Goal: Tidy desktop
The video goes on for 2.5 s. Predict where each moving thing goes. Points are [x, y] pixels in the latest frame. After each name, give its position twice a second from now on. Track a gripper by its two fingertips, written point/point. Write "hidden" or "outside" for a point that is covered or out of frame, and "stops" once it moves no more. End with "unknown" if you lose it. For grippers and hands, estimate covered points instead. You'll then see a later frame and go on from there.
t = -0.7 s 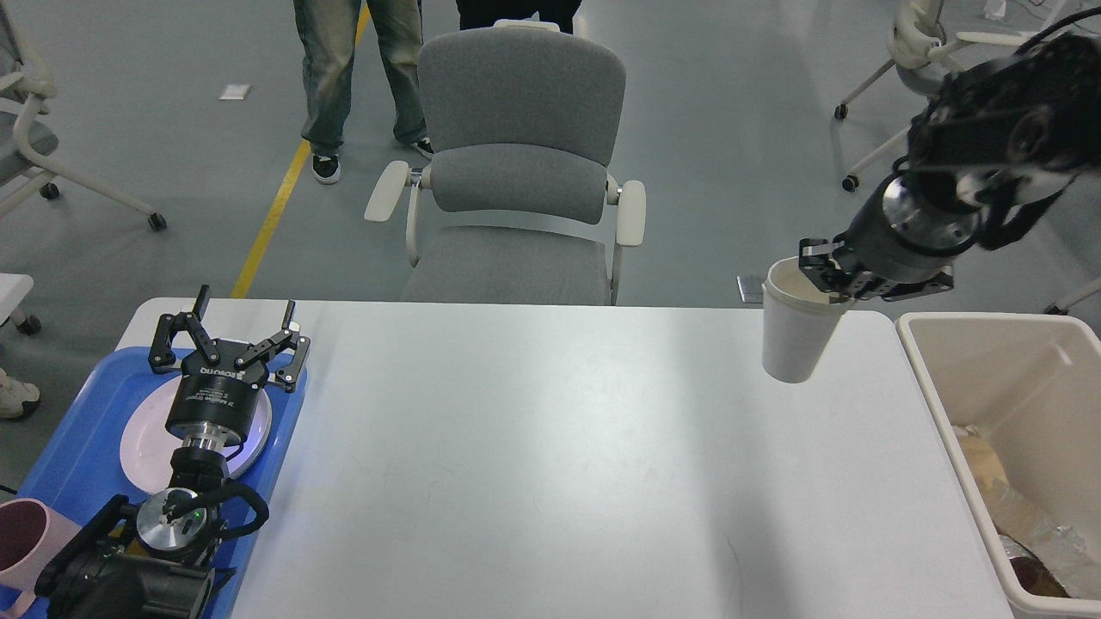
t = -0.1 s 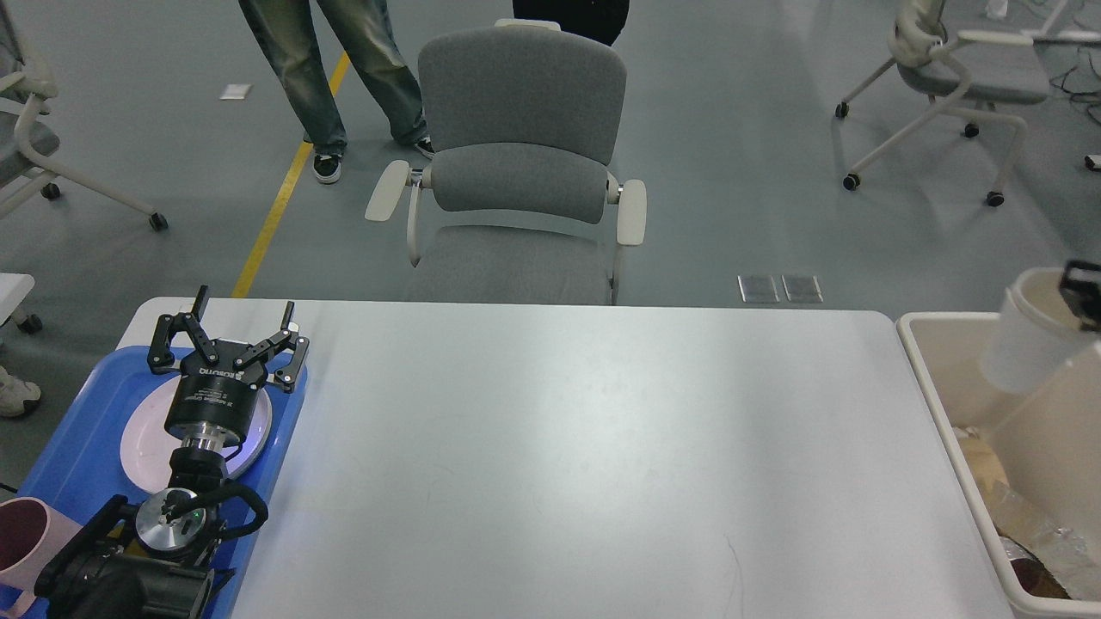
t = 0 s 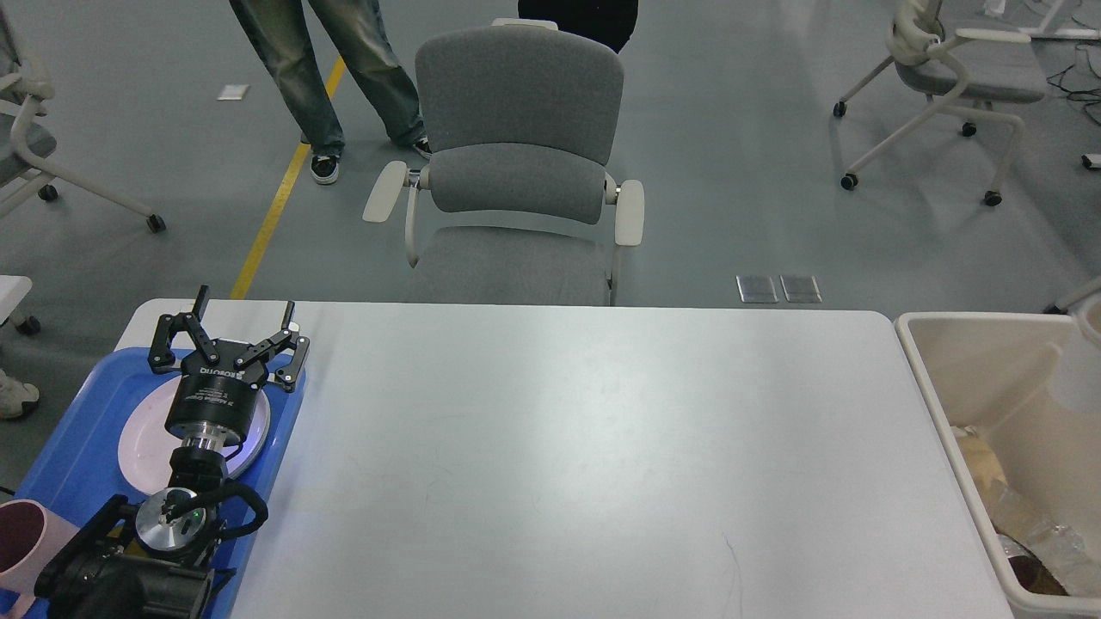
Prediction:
grey office chair: [514, 182] [514, 182] [514, 182] [513, 179] [511, 173] [487, 153]
robot's right gripper: outside outside outside outside outside [991, 247]/[925, 293]

